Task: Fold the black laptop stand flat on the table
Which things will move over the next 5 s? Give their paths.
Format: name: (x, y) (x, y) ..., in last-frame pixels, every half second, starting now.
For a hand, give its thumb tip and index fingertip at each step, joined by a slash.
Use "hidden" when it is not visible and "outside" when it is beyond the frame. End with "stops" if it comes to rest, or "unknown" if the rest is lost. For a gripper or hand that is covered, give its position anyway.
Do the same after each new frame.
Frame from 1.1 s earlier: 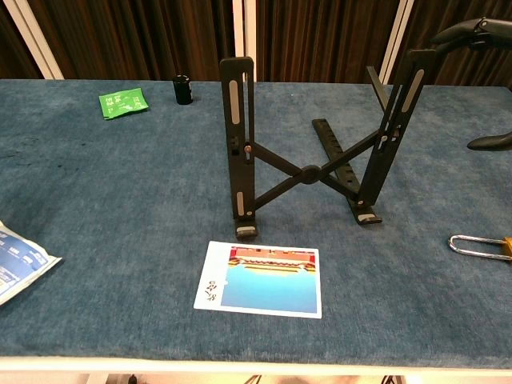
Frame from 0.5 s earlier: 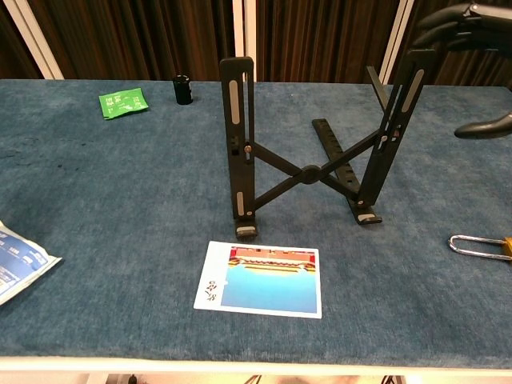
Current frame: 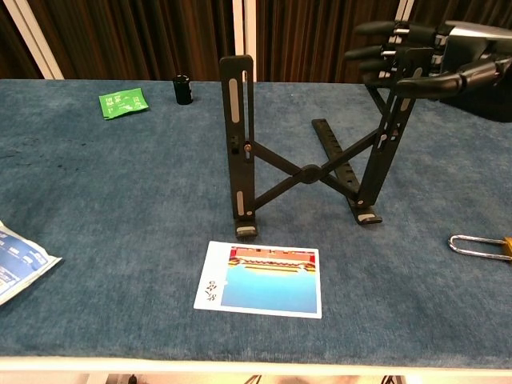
black laptop stand: (308, 155) (304, 156) (304, 161) (304, 161) (304, 161) (307, 164) (305, 162) (297, 161) (291, 171) (290, 181) (290, 181)
left robot hand: outside outside outside (11, 207)/(46, 113) (149, 237)/(186, 151) (190, 258)/(227, 173) (138, 220)/(167, 136) (85, 185)/(110, 103) (101, 178)/(130, 102) (153, 173)/(188, 106) (197, 168)/(232, 103)
right robot hand: (395, 87)/(354, 30) (387, 118)/(345, 87) (385, 144)/(344, 122) (407, 138)/(356, 94) (445, 71)/(385, 23) (440, 82)/(385, 30) (375, 98)/(352, 45) (341, 59)/(350, 23) (367, 86)/(366, 46) (389, 151)/(373, 109) (383, 173)/(375, 147)

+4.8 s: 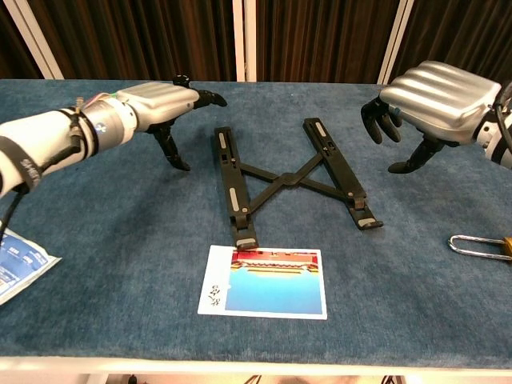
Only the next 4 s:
black laptop stand: (290, 181) (290, 181) (286, 181) (278, 179) (266, 180) (258, 181) (258, 181) (261, 181) (266, 181)
left robot hand: (190, 169)/(226, 104) (207, 167)/(241, 101) (214, 167)/(247, 105) (220, 168)/(252, 111) (217, 163)/(248, 99) (188, 150)/(217, 76) (143, 136)/(166, 55) (124, 133)/(143, 52) (116, 128)/(133, 47)
right robot hand: (389, 170)/(378, 142) (375, 178)/(369, 154) (359, 184)/(347, 161) (335, 189)/(324, 165) (311, 196)/(289, 162) (298, 206)/(245, 162) (299, 213)/(212, 171) (292, 210)/(224, 184) (289, 206)/(243, 189)

